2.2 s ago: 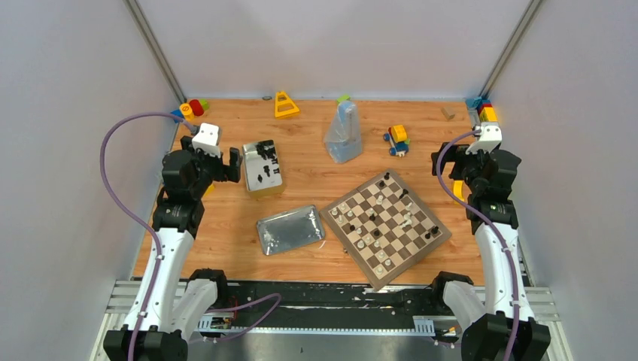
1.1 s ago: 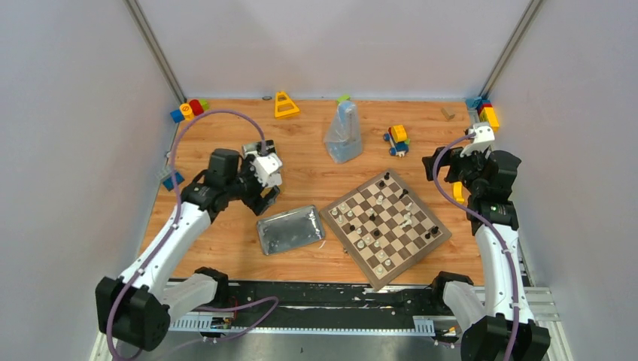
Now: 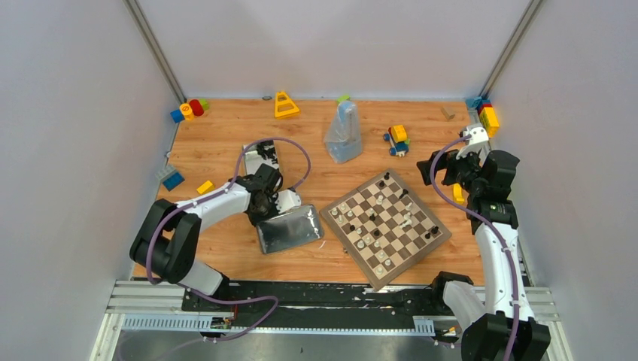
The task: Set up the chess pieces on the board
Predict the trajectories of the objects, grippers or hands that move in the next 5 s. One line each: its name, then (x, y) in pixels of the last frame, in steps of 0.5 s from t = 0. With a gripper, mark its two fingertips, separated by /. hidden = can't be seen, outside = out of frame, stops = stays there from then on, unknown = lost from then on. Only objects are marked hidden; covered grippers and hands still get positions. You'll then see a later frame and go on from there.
silver tin lid: (290, 229) (246, 241) (237, 242) stops
wooden chessboard: (385, 227) (385, 227) (385, 227) (385, 227) (385, 227) (385, 227) (386, 227) (381, 229) (374, 231) (367, 233) (361, 235)
white chess piece: (409, 206) (409, 206) (409, 206) (409, 206) (409, 206) (409, 206) (409, 207) (404, 210) (396, 213) (390, 214) (384, 214)
white chess pawn: (377, 243) (377, 243) (377, 243) (377, 243) (377, 243) (377, 243) (375, 243) (367, 245) (358, 247) (353, 249) (350, 252)
white chess piece: (380, 197) (380, 197) (380, 197) (380, 197) (380, 197) (380, 197) (381, 197) (375, 199) (368, 201) (362, 204) (355, 206)
black chess pawn: (352, 227) (352, 227) (352, 227) (352, 227) (352, 227) (352, 227) (352, 226) hidden (336, 227) (330, 230) (325, 235)
robot's left gripper: (257, 218)/(259, 222) (218, 226)/(218, 228) (208, 188)/(216, 209) (269, 176)/(278, 200) (314, 206)/(314, 233) (324, 196)/(325, 222) (321, 192)/(324, 217) (314, 192)/(317, 217) (300, 189)/(305, 213) (290, 189)/(297, 213) (271, 188)/(281, 212)
robot's right gripper: (418, 162)/(446, 155) (417, 163)/(445, 155) (416, 164)/(444, 156) (419, 177)/(446, 168) (430, 197)/(453, 194) (436, 210)/(452, 208) (432, 212)/(448, 209) (420, 207)/(434, 203) (410, 207)/(423, 202) (401, 204)/(414, 199) (383, 187)/(394, 180)

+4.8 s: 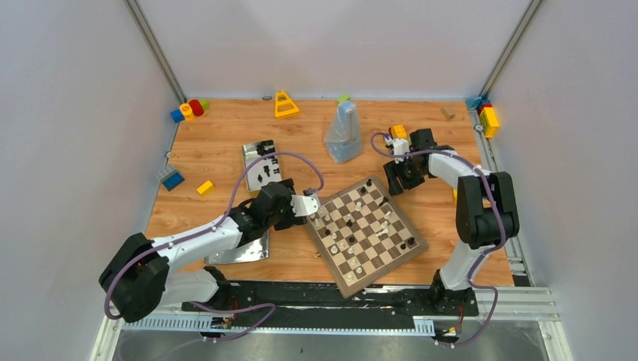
wooden chessboard: (364, 233) (354, 238) (353, 238) (353, 238) (354, 238) (359, 236) (357, 232) (354, 229) (346, 228) stops
white chess piece: (388, 214) (377, 214) (376, 213) (376, 213) (377, 214) (382, 215) (383, 218) (383, 222) (376, 223) stops
white chess pawn: (351, 250) (348, 256) (348, 256) (348, 256) (348, 256) (348, 252) (340, 246) (333, 240) (325, 238) stops
white chess piece: (359, 204) (348, 210) (346, 210) (346, 210) (347, 210) (353, 206) (357, 204) (359, 201) (352, 202) stops
black chess pawn: (327, 231) (322, 242) (321, 243) (321, 243) (321, 242) (324, 236) (322, 225) (320, 215) (313, 214) stops
robot's left gripper: (279, 187)/(288, 212) (260, 188)/(273, 211) (262, 193)/(276, 216) (277, 201)/(286, 226) (285, 216)/(287, 242) (288, 201)/(292, 226) (290, 181)/(299, 204) (289, 169)/(299, 190) (282, 162)/(295, 182) (273, 155)/(288, 175) (264, 171)/(280, 193)
robot's right gripper: (390, 194)/(402, 188) (367, 184)/(377, 177) (370, 174)/(381, 167) (401, 195)/(414, 188) (403, 214)/(415, 209) (403, 215)/(414, 210) (403, 215)/(414, 210) (398, 213)/(409, 210) (390, 212)/(401, 209) (393, 205)/(404, 202) (380, 181)/(390, 174)

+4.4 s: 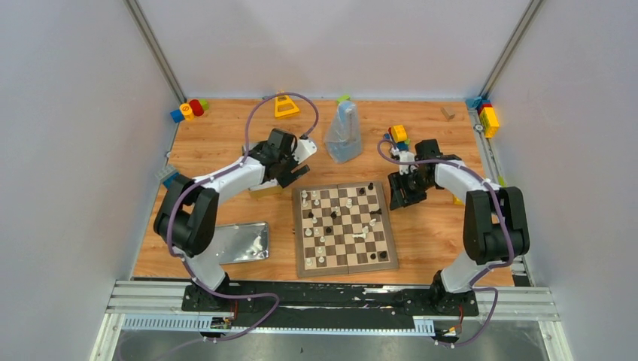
robot's left gripper: (274, 157)/(288, 177) (265, 167)/(281, 189) (254, 176)/(271, 196) (255, 179)/(273, 200) (256, 182)/(273, 202) (256, 182)/(273, 202) (256, 182)/(273, 202) (254, 182)/(272, 202) (232, 178)/(254, 192) stops
robot's right gripper: (392, 208)/(402, 205) (385, 181)/(396, 175) (363, 207)/(370, 198) (371, 219)/(378, 210) (371, 225)/(377, 217) (370, 226)/(374, 220) (371, 224)/(372, 222) (368, 213)/(369, 211) (330, 226)/(330, 224) (312, 246)/(312, 244) (309, 251)/(309, 249)

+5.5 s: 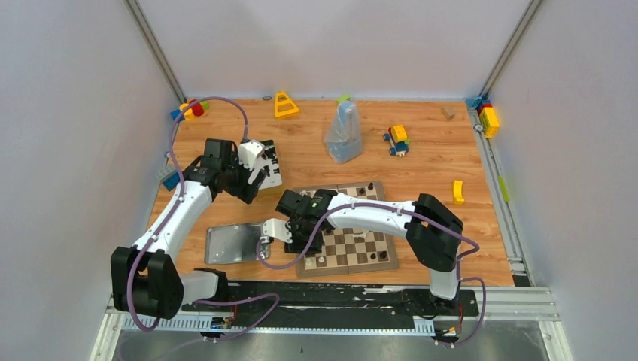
robot's right gripper: (310, 254)/(309, 246) (314, 236)/(314, 228) (321, 235)/(322, 227) (321, 239)/(322, 232) (322, 240)/(322, 237) (321, 241)/(321, 239) (318, 241)/(319, 239) (319, 243)/(320, 234) (322, 231)/(324, 219) (322, 233)/(323, 224) (328, 209)/(331, 203)

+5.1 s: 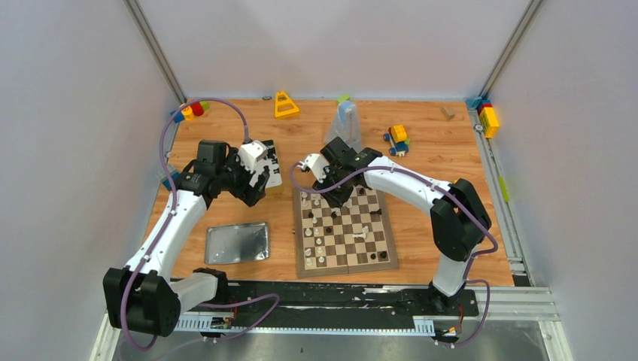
white chess piece: (349, 202) (349, 202) (349, 203) (349, 203) hidden hidden hidden hidden hidden (307, 221) (307, 221)
robot's left gripper: (245, 178)/(264, 194) (245, 178)/(264, 194) (245, 178)/(264, 194) (245, 178)/(264, 194) (236, 175)/(258, 190) (222, 175)/(246, 188) stops
robot's right gripper: (332, 206)/(335, 200) (341, 200)/(348, 191) (346, 204)/(351, 197) (346, 201)/(348, 199) (317, 206)/(318, 203) (306, 218)/(307, 215) (306, 221)/(307, 218) (306, 222)/(307, 218) (305, 219)/(309, 209) (310, 209)/(313, 202) (309, 213)/(312, 207)

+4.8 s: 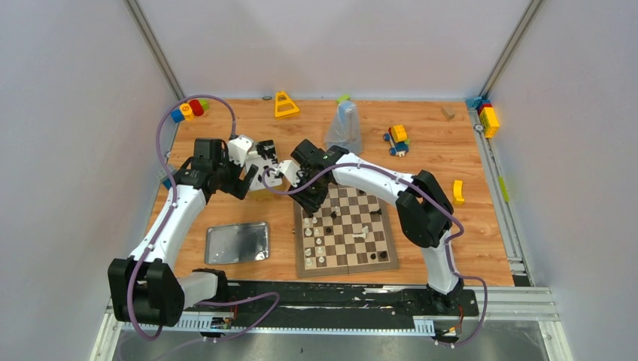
black chess pawn: (310, 214) (310, 214) (310, 214) (314, 207) (362, 195) stops
robot's right gripper: (309, 213)/(313, 206) (309, 214)/(312, 208) (310, 214)/(311, 211) (313, 203)/(314, 201) (362, 194)/(363, 193) (363, 194)/(364, 193) (362, 196)/(364, 195) (362, 197)/(363, 196) (362, 198)/(363, 197) (359, 202)/(367, 194) (339, 203)/(345, 193)

